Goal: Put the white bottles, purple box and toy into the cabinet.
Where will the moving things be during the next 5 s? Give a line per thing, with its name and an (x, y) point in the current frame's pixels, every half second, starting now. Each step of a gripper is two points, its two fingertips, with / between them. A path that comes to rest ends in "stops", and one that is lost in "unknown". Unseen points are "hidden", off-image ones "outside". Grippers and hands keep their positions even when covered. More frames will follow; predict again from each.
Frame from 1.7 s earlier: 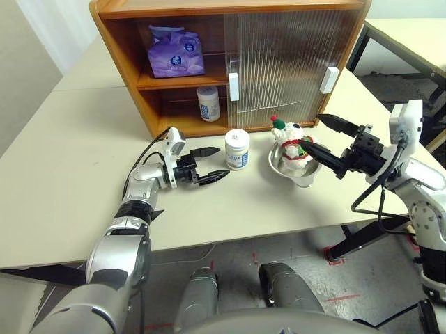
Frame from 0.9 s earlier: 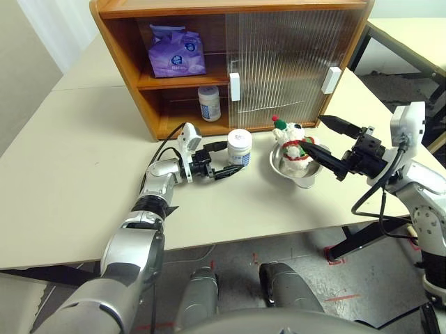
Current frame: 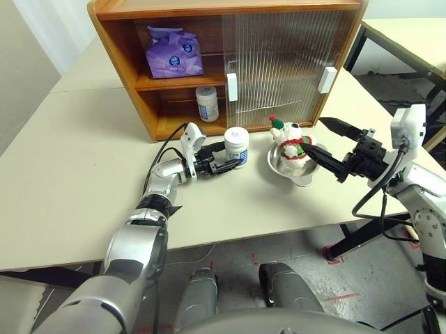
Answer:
white bottle with blue label: (236, 148) (219, 131) (198, 118) (180, 114) (178, 109) (176, 107) (176, 108) (176, 109) (177, 109) (179, 109) (181, 109)
left gripper: (233, 143)/(243, 160) (217, 129)/(229, 142) (196, 116)/(210, 127) (178, 113)/(193, 120) (174, 109)/(192, 113) (170, 105)/(187, 110) (167, 105)/(190, 110) (165, 106)/(192, 110) (166, 108)/(194, 112) (172, 111)/(198, 115) (197, 116)/(217, 120)

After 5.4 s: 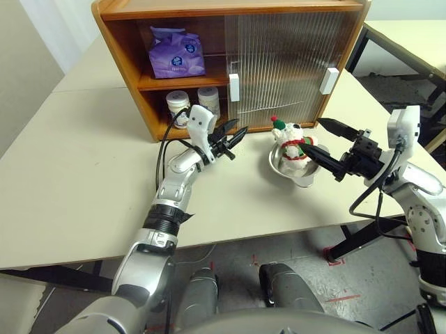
ribbed glass sliding door: (277, 72) (277, 72) (276, 73) (272, 73) (270, 74) (270, 74) (268, 74) (256, 75) (247, 76) (229, 76) (213, 77)
left gripper: (238, 119)/(248, 127) (254, 100)/(258, 103) (251, 88)/(253, 90) (240, 82)/(242, 83) (229, 81)/(232, 82) (240, 83)/(243, 85) (232, 88)/(235, 90) (222, 80)/(224, 81) (213, 84)/(217, 86) (193, 83)/(197, 85) (178, 88)/(181, 90)

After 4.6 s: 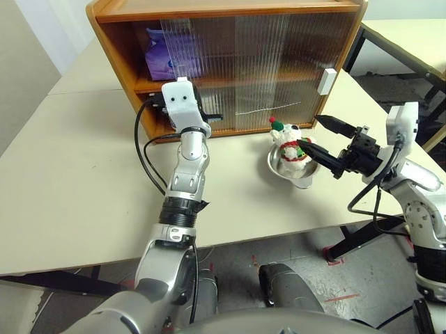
white bottle with blue label: (178, 112) (181, 111) (183, 110) (183, 109) (187, 109) (187, 109) (186, 108) stops
ribbed glass sliding door: (225, 77) (210, 77) (194, 77) (189, 77) (192, 77) (193, 77) (192, 75) stops
ribbed glass sliding door with crack: (286, 73) (289, 74) (292, 74) (292, 74) (296, 74) (297, 74) (297, 73) stops
white plush toy in Christmas outfit: (293, 147) (295, 147) (297, 148) stops
left gripper: (190, 83)/(193, 85) (175, 89)/(178, 91) (162, 90)/(166, 93) (155, 90)/(159, 93) (181, 95)/(191, 101) (216, 105)/(229, 119) (208, 114)/(223, 133) (201, 125)/(216, 147) (205, 123)/(220, 145) (207, 122)/(222, 144) (208, 122)/(224, 144)
right gripper: (314, 116)/(296, 141) (310, 119)/(293, 144) (307, 118)/(291, 144) (307, 116)/(290, 141) (307, 116)/(290, 141) (307, 118)/(291, 142) (328, 111)/(318, 126) (351, 105)/(348, 109) (364, 82)/(361, 86) (358, 79)/(355, 82) (351, 76)/(348, 79)

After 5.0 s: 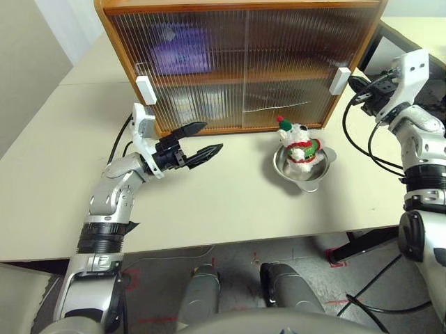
ribbed glass sliding door with crack: (295, 71) (282, 71) (265, 72) (247, 73) (229, 73) (213, 74) (208, 74) stops
left gripper: (208, 122)/(224, 144) (209, 123)/(225, 144) (209, 123)/(225, 144) (210, 123)/(225, 144) (210, 122)/(225, 144) (211, 122)/(226, 144) (212, 122)/(227, 145) (214, 122)/(229, 144) (216, 121)/(232, 144) stops
right gripper: (351, 76)/(348, 79) (335, 76)/(333, 80) (317, 77)/(314, 81) (296, 80)/(294, 84) (277, 82)/(275, 86) (262, 82)/(260, 86) (258, 77)/(257, 82) (277, 76)/(270, 83) (303, 73)/(283, 86) (304, 83)/(282, 99) (290, 100)/(271, 115)

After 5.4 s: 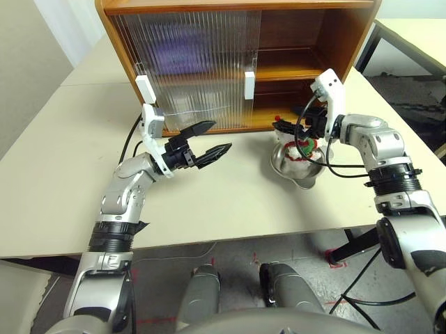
white plush toy in Christmas outfit: (297, 145) (298, 145) (297, 146) (297, 141) (314, 102) (317, 66) (300, 52) (300, 51) (300, 51) (301, 49) (302, 46)
right gripper: (292, 109)/(272, 124) (284, 120)/(270, 135) (282, 121)/(272, 130) (280, 115)/(274, 119) (300, 72)/(293, 76) (309, 35)/(302, 39) (298, 17)/(291, 21) (298, 15)/(292, 19) (300, 16)/(294, 21) (301, 14)/(295, 19) (302, 13)/(295, 17)

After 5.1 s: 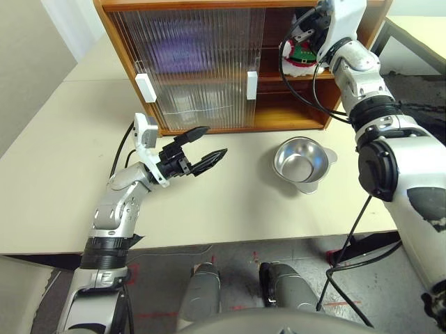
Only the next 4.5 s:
white bottle with blue label: (184, 106) (189, 105) (196, 103) (202, 102) (202, 102) (198, 102) stops
ribbed glass sliding door: (190, 72) (196, 71) (204, 70) (211, 69) (211, 69) (206, 70) stops
ribbed glass sliding door with crack: (210, 72) (217, 71) (224, 71) (231, 70) (231, 70) (227, 70) stops
white plush toy in Christmas outfit: (302, 46) (306, 46) (309, 45) (312, 45) (312, 45) (320, 45) (315, 45) (316, 44) (318, 43) (314, 43)
left gripper: (210, 127)/(228, 149) (207, 129)/(225, 150) (203, 130)/(222, 151) (200, 131)/(220, 152) (203, 129)/(222, 151) (209, 131)/(228, 152) (212, 131)/(230, 153) stops
right gripper: (302, 13)/(295, 17) (306, 14)/(300, 18) (311, 15)/(304, 20) (316, 17)/(308, 22) (328, 24)/(307, 38) (334, 21)/(311, 37) (332, 24)/(307, 40) (334, 23)/(308, 39) (337, 21)/(310, 37) (334, 29)/(307, 47)

